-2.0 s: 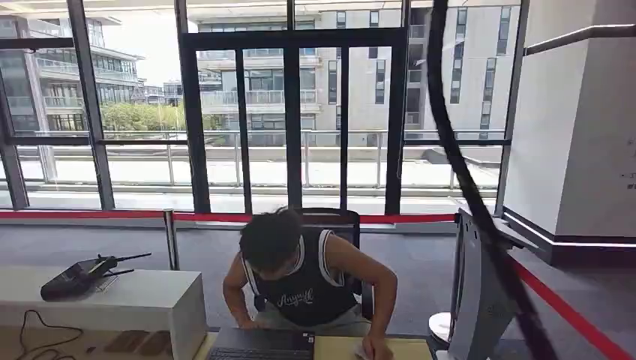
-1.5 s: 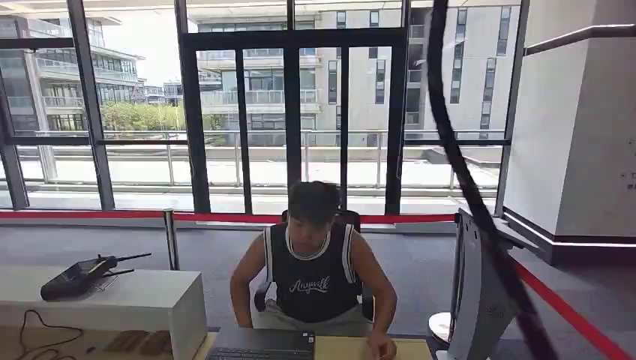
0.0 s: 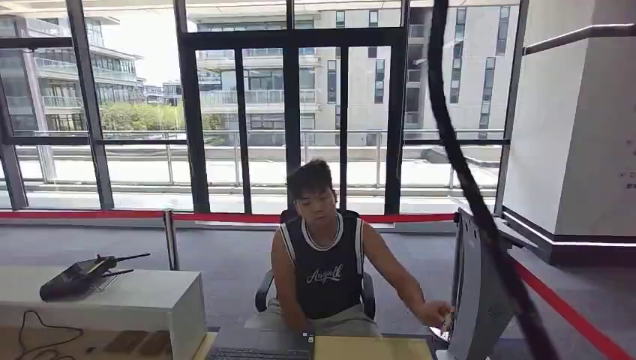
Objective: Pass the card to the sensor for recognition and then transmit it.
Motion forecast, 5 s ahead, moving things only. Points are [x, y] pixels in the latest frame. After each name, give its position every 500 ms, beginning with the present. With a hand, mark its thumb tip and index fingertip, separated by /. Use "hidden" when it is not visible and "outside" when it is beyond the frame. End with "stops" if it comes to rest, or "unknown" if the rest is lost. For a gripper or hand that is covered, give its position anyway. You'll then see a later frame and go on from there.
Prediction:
white card: [447, 322] [465, 302] [474, 294] [448, 330] [438, 332] [439, 324] hidden hidden hidden hidden hidden
human hand on the right: [442, 325]/[452, 313] [456, 304]/[465, 293] [462, 293]/[472, 286] [440, 320]/[453, 321] [428, 326]/[440, 324] [423, 324]/[436, 319] [399, 343]/[410, 341] [386, 358]/[396, 358] stops
black robot hand: outside outside [530, 342]/[538, 301] [448, 316]/[445, 277] [441, 327]/[431, 288] [433, 331]/[431, 301] [429, 335]/[433, 313] [440, 353]/[444, 342] outside outside outside

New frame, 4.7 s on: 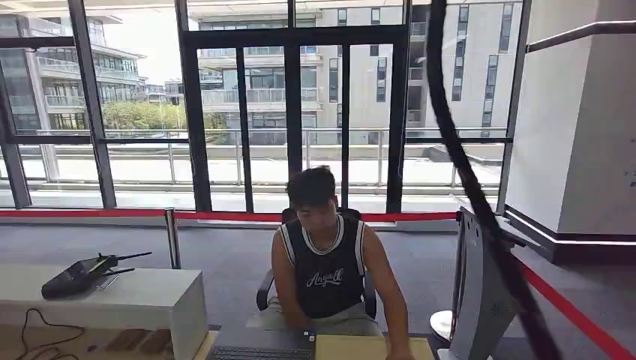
white card: hidden hidden hidden hidden [392, 355] [390, 347] [388, 341] [388, 338] hidden hidden hidden
human hand on the right: [388, 358]/[399, 358] [388, 358]/[399, 358] [388, 358]/[399, 358] [388, 358]/[399, 358] [388, 353]/[399, 358] [381, 341]/[393, 344] [378, 332]/[390, 334] [393, 341]/[405, 343] [413, 358]/[428, 358] [413, 358]/[431, 358] [416, 358]/[436, 358]
black robot hand: outside outside outside outside [453, 358]/[460, 345] [410, 351]/[415, 326] [386, 345]/[388, 312] [396, 350]/[398, 330] [408, 358]/[414, 358] outside outside

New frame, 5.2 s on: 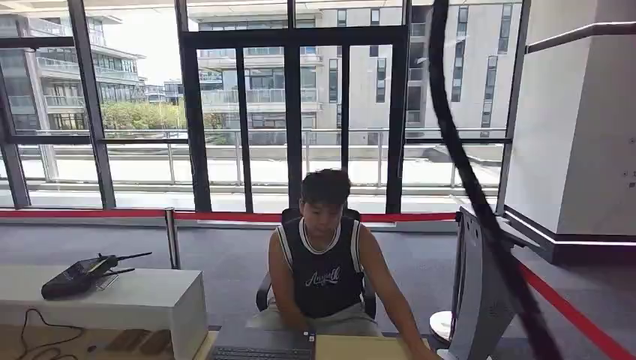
human hand on the right: [417, 358]/[438, 358] [417, 358]/[438, 358] [417, 358]/[438, 358] [417, 358]/[438, 358] [417, 358]/[438, 358] [417, 358]/[438, 358] [417, 358]/[438, 358] [417, 358]/[438, 358] [413, 358]/[432, 358] [381, 330]/[399, 349] [363, 323]/[373, 347]
black robot hand: outside outside outside outside outside outside outside outside [430, 358]/[430, 347] [409, 353]/[410, 325] [380, 348]/[382, 317]

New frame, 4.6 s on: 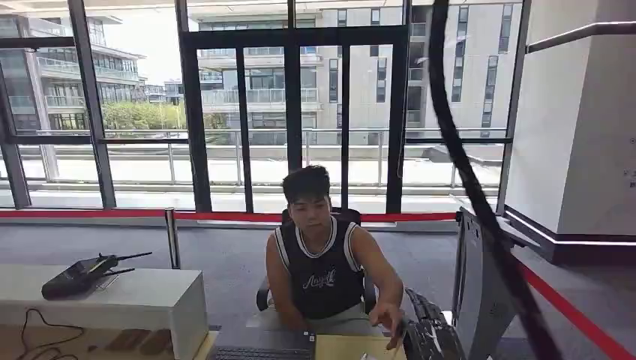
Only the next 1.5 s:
human hand on the right: [374, 322]/[392, 346] [360, 323]/[368, 347] [352, 324]/[355, 347] [366, 327]/[374, 343]
black robot hand: [403, 351]/[404, 319] [374, 347]/[376, 316] [350, 346]/[355, 310] [351, 353]/[358, 294]

